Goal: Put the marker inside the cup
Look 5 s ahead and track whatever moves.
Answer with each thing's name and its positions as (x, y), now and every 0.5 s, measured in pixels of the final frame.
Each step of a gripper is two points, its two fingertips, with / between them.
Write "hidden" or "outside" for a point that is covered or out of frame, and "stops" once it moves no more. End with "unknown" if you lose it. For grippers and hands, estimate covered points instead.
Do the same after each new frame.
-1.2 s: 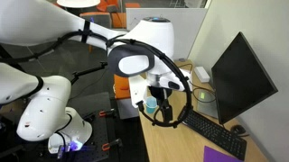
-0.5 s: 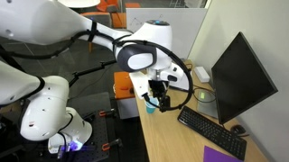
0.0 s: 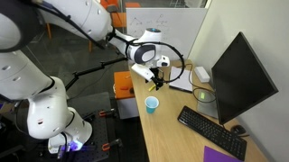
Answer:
yellow marker: (153, 87) (153, 87) (153, 87) (153, 87) (153, 87) (153, 86) (156, 85) (156, 84) (150, 85) (143, 88) (144, 91)
gripper: (157, 89)/(148, 83) (157, 88)/(148, 83) (155, 89)/(147, 84) (158, 88)/(150, 83) (157, 87)/(152, 84) (155, 86)/(154, 84) (159, 84)/(157, 83) (158, 81)/(156, 81) (151, 81)/(149, 81) (141, 84)/(139, 85) (144, 87)/(143, 88)

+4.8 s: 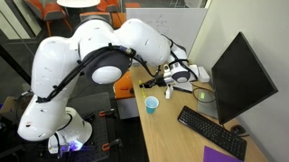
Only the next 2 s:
yellow marker: (142, 89) (147, 93) (150, 97) (150, 103) (149, 107)
gripper: (141, 86)/(140, 87) (146, 90)/(145, 91) (149, 94)/(149, 95) (151, 94)/(149, 97) (158, 91)/(153, 96)

